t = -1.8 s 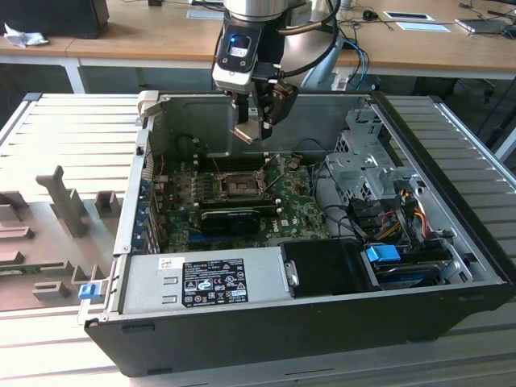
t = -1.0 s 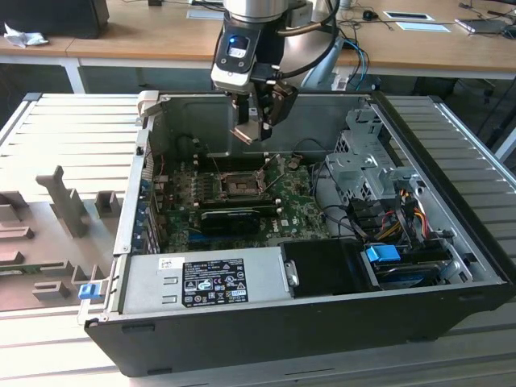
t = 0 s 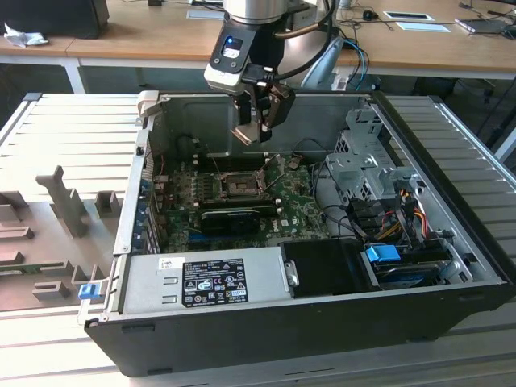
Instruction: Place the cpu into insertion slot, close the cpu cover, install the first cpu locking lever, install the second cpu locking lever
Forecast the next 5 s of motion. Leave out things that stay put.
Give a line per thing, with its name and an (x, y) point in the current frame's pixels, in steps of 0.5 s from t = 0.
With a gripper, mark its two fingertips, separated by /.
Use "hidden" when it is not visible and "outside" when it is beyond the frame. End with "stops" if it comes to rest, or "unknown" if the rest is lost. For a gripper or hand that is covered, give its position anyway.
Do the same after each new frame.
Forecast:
square CPU chip: (250, 132) (250, 133) (250, 133) (250, 135) (250, 137) (249, 141) (249, 144) (249, 146) stops
gripper: (263, 147)/(246, 132) (263, 147)/(247, 132) (263, 148)/(247, 133) (263, 150)/(247, 135) (262, 155)/(247, 140) (262, 158)/(247, 143) (262, 160)/(247, 145) stops

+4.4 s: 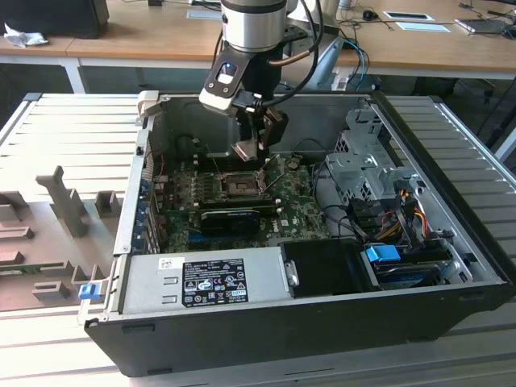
gripper: (261, 163)/(247, 148) (261, 164)/(248, 148) (261, 164)/(248, 148) (261, 164)/(248, 148) (261, 164)/(249, 148) (261, 165)/(249, 149) (260, 166)/(250, 150) (260, 167)/(250, 150) (260, 169)/(250, 152) (259, 172)/(251, 155) (258, 175)/(252, 158)

